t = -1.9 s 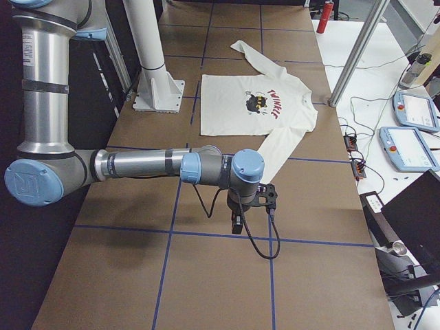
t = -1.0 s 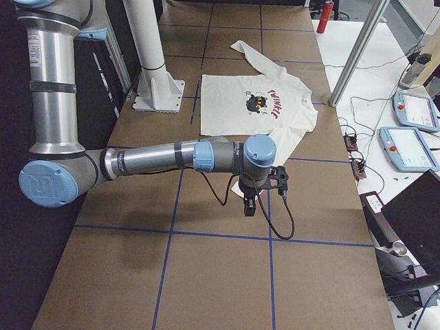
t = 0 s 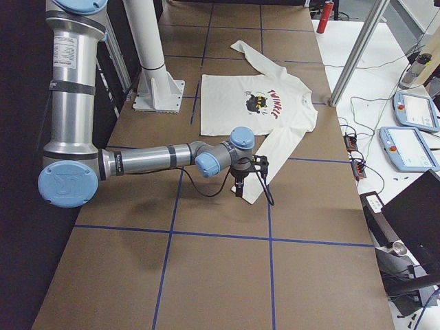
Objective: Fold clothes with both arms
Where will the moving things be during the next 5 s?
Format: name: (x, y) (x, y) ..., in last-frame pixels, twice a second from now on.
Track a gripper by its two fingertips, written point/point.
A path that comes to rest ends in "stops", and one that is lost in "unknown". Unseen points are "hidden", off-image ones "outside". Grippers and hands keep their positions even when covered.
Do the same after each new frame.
cream long-sleeve shirt: (261, 112) (261, 112) (261, 112) (261, 112) (261, 112) (261, 112) (261, 111) (261, 110) (260, 106) (259, 102) (259, 100)
robot's right gripper: (239, 177)/(239, 195) (246, 181)/(246, 198) (248, 185)/(248, 203) (246, 187)/(245, 205) (243, 186)/(243, 203) (241, 188)/(240, 200) (242, 186)/(242, 189) (248, 171)/(248, 172) (272, 124)/(272, 125) (289, 72)/(289, 72) (268, 67)/(268, 67)

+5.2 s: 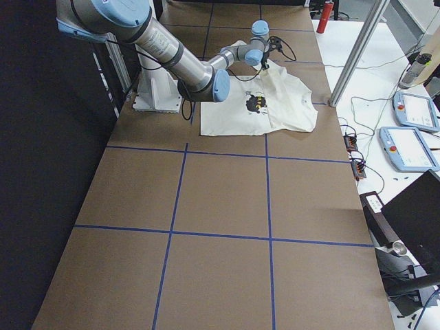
robot's left gripper: outside outside outside (261, 5)/(260, 10) (247, 21)/(250, 26) (239, 35)/(244, 40) (237, 37)/(243, 43) (235, 40)/(240, 46) stops
robot's right gripper: (264, 69)/(264, 69) (258, 66)/(258, 67) (255, 60)/(259, 69) (258, 65)/(261, 76) (265, 88)/(267, 100) (267, 110)/(269, 124) (267, 113)/(269, 127) (267, 113)/(269, 127) (267, 112)/(269, 126) (267, 111)/(269, 125) (265, 109)/(267, 123)

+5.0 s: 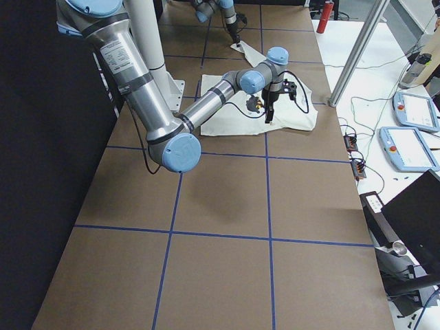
robot's left gripper: (235, 43)/(238, 47) (236, 44)/(237, 46) (236, 45)/(237, 46) (236, 45)/(236, 46) (250, 45)/(251, 45) (272, 48)/(272, 48) (291, 71)/(291, 71) (283, 95)/(283, 95) (272, 111)/(277, 111) (265, 104)/(273, 105) (255, 81)/(259, 85)
robot's right gripper: (265, 109)/(267, 123) (265, 109)/(267, 123) (265, 110)/(266, 124) (264, 114)/(265, 128) (260, 126)/(260, 141) (252, 143)/(252, 159) (250, 148)/(249, 165) (250, 149)/(249, 165) (250, 148)/(250, 164) (249, 141)/(248, 157) (240, 127)/(238, 142)

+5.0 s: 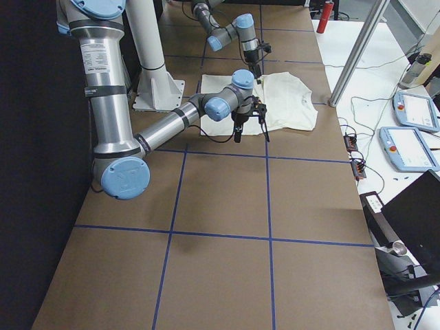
robot's left gripper: (254, 78)/(258, 82) (244, 49)/(244, 55) (243, 46)/(243, 52) (242, 45)/(242, 50) (242, 45)/(242, 50) (242, 45)/(242, 50) (242, 45)/(242, 51) (241, 46)/(241, 52) (223, 57)/(225, 63) (204, 70)/(207, 76) (204, 72)/(206, 79)
robot's right gripper: (239, 126)/(237, 141) (219, 121)/(216, 134) (208, 124)/(204, 136) (206, 126)/(203, 138) (203, 130)/(202, 136) (203, 131)/(202, 133) (204, 131)/(203, 133) (205, 131)/(205, 131) (207, 124)/(207, 125) stops

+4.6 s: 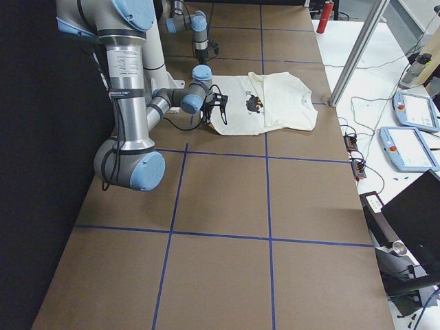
cream long-sleeve shirt: (258, 103) (258, 103) (258, 103) (258, 103) (258, 103) (258, 103) (258, 103) (257, 102) (247, 101) stops
robot's left gripper: (203, 71)/(205, 78) (205, 72)/(207, 78) (206, 72)/(208, 78) (205, 73)/(207, 79) (206, 75)/(207, 78) (205, 76)/(206, 78) (205, 77)/(206, 77) (205, 70)/(205, 70) (201, 60)/(201, 60) (190, 49)/(190, 49) (195, 48)/(195, 48)
robot's right gripper: (209, 123)/(209, 123) (209, 123)/(209, 123) (210, 123)/(210, 123) (210, 123)/(210, 124) (211, 123)/(211, 124) (211, 123)/(211, 124) (211, 122)/(211, 123) (206, 119)/(206, 120) (191, 110)/(191, 110) (179, 104)/(179, 104) (200, 101)/(200, 102)

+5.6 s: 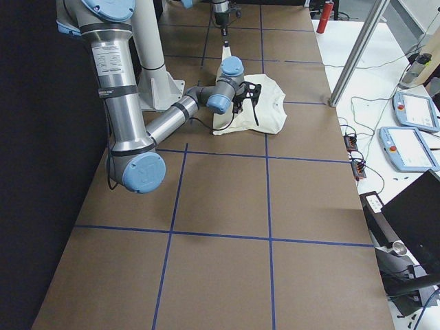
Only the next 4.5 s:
robot's left gripper: (225, 47)/(225, 47) (243, 47)/(243, 48) (259, 55)/(259, 55) (267, 65)/(267, 65) (268, 67)/(268, 67) (270, 69)/(270, 70) (268, 62)/(271, 68) (262, 53)/(266, 59) stops
robot's right gripper: (239, 109)/(239, 110) (263, 110)/(262, 110) (278, 115)/(277, 116) (279, 126)/(279, 126) (279, 128)/(279, 128) (277, 125)/(277, 126) (275, 115)/(272, 126) (255, 116)/(251, 130) (244, 120)/(240, 134) (238, 123)/(235, 134)

